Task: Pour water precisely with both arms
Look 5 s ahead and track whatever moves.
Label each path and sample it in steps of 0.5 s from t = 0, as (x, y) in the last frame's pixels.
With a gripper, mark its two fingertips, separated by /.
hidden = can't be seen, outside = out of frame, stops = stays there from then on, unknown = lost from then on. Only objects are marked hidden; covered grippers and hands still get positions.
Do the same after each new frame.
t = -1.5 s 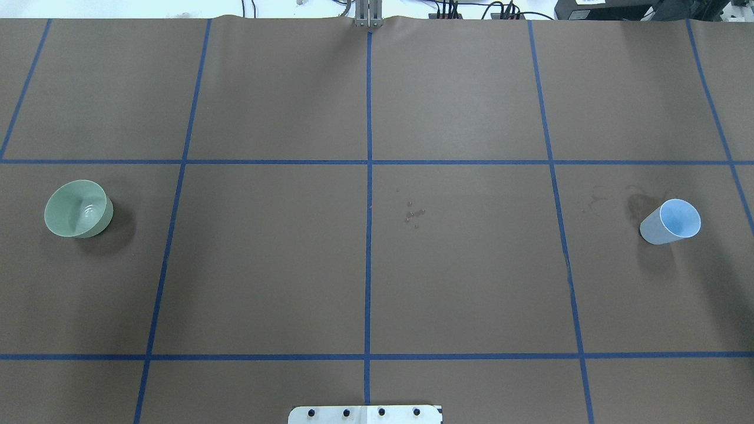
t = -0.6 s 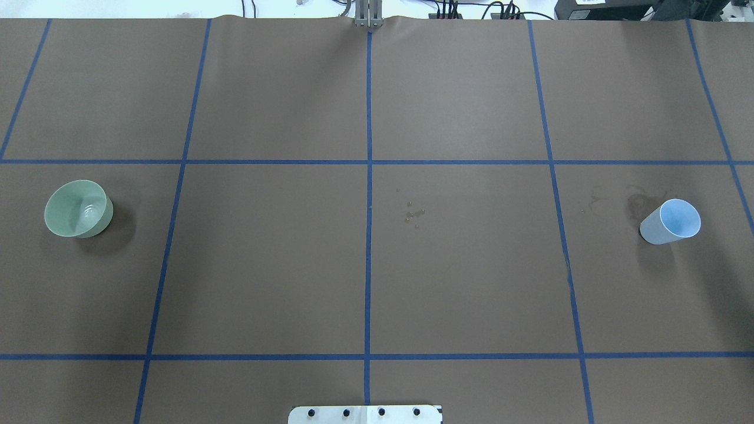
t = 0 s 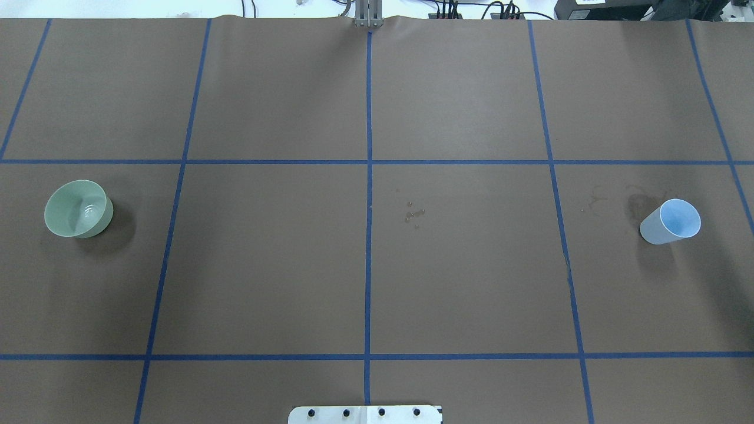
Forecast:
pale green bowl: (79, 208) (79, 208) (79, 208) (79, 208) (79, 207) (127, 187) (203, 177) (271, 193) (338, 210) (376, 218) (374, 214)
robot's left gripper: outside outside/(8, 191) (10, 202)/(53, 202) (30, 208)/(55, 208) (46, 207)/(47, 207) (83, 189)/(84, 188) (223, 187)/(223, 187) (323, 217)/(323, 216) (340, 223)/(341, 223) stops

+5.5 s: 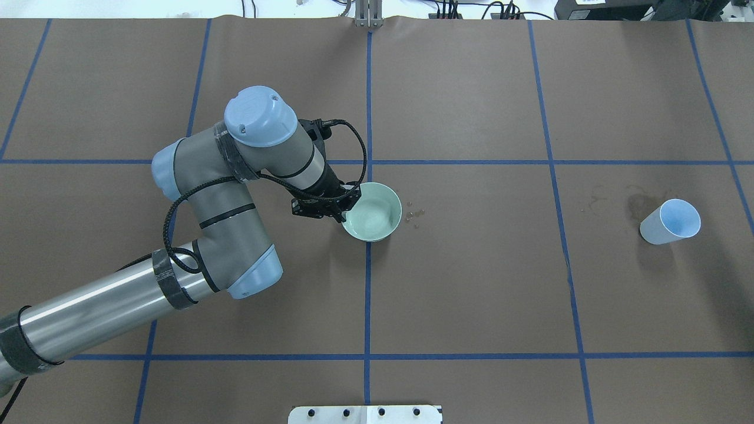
light blue cup: (670, 221) (670, 221) (670, 221) (670, 221) (670, 221) (670, 221) (670, 221) (670, 221) (648, 207) (619, 190) (591, 173)
robot's left gripper: (339, 217)/(341, 217) (326, 215)/(349, 209) (284, 190)/(317, 178) (233, 183)/(267, 169) (228, 183)/(262, 169) (221, 177)/(256, 163) (202, 170)/(238, 155) (197, 169)/(233, 154) (193, 169)/(230, 155) (190, 168)/(227, 153) (177, 163)/(214, 148)
robot's right gripper: outside outside outside (712, 215)/(742, 200) (704, 244)/(727, 219) (688, 247)/(712, 220) (666, 248)/(689, 223) (653, 240)/(677, 216) (648, 237)/(670, 214) (635, 225)/(652, 206) (583, 190)/(602, 174)

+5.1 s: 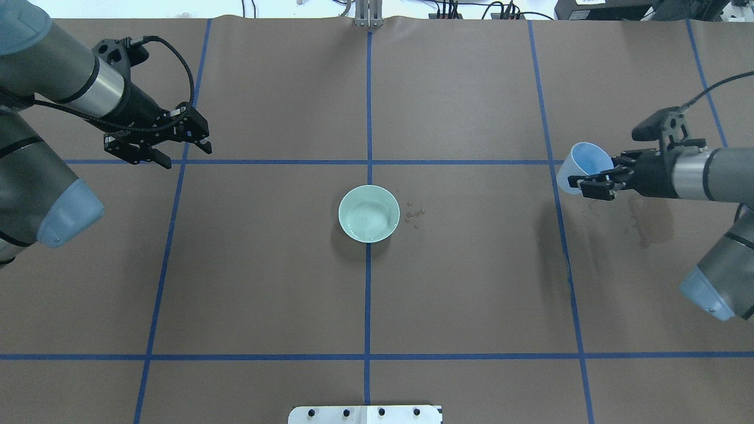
light blue cup: (584, 168) (474, 168) (409, 192) (407, 188) (406, 184) (404, 180) (406, 176) (408, 177) (414, 179) (447, 178) (514, 163)
robot's left gripper: (170, 163)/(207, 150) (141, 156)/(178, 147) (126, 151)/(162, 143) (124, 151)/(160, 144) (122, 153)/(159, 145) (121, 153)/(158, 146) (121, 154)/(158, 146) (121, 154)/(158, 146) (122, 153)/(159, 144) stops
robot's right gripper: (564, 182)/(584, 167) (452, 185)/(479, 169) (393, 206)/(420, 186) (396, 204)/(417, 175) (399, 201)/(406, 166) (402, 200)/(398, 165) (405, 195)/(397, 161) (410, 196)/(400, 162) (403, 201)/(399, 166) (431, 194)/(447, 161) (495, 181)/(524, 160)

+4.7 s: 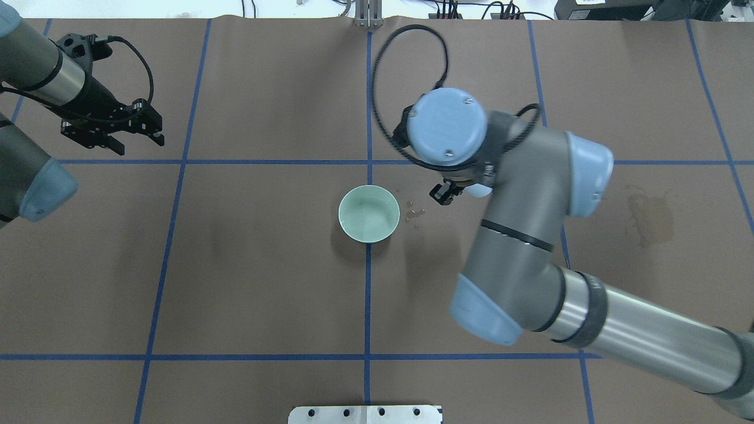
light blue cup: (474, 173) (543, 156) (614, 155) (658, 162) (672, 167) (683, 174) (688, 177) stops
robot's left gripper: (124, 151)/(161, 142) (127, 148)/(164, 139) (129, 147)/(166, 137) (130, 146)/(168, 135) (131, 145)/(168, 135) (131, 145)/(168, 135) (129, 146)/(167, 135) (130, 147)/(167, 136) (136, 145)/(173, 134) (203, 156)/(240, 145) (291, 189)/(327, 180)
robot's right gripper: (457, 189)/(480, 162) (518, 170)/(550, 153) (599, 164)/(634, 154) (638, 166)/(669, 166) (649, 171)/(679, 172) (656, 176)/(686, 180) (662, 179)/(691, 185) (660, 177)/(696, 186) (661, 177)/(701, 186) (709, 161)/(751, 170) (739, 143)/outside

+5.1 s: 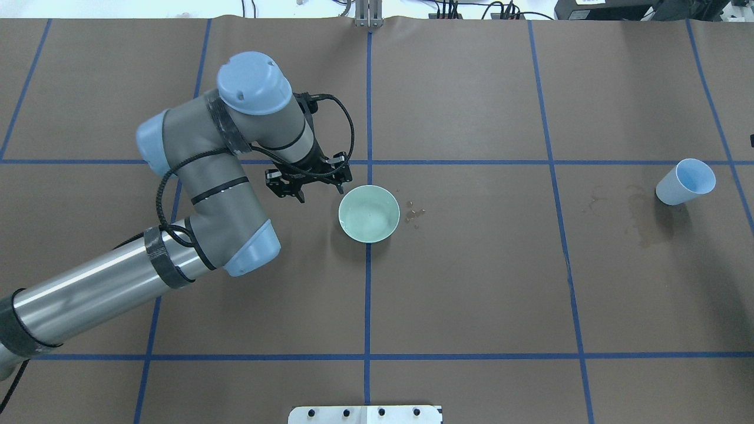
pale green bowl: (369, 213) (368, 205) (368, 197) (269, 184) (120, 186) (71, 199) stops
robot's left gripper: (303, 198)/(339, 190) (322, 219)/(353, 214) (341, 211)/(342, 210) (251, 189)/(252, 188) (90, 186)/(91, 186) (45, 199)/(46, 199) (15, 181)/(38, 183) outside outside outside outside
robot's right gripper: (745, 143)/outside outside outside outside outside outside outside outside outside outside outside

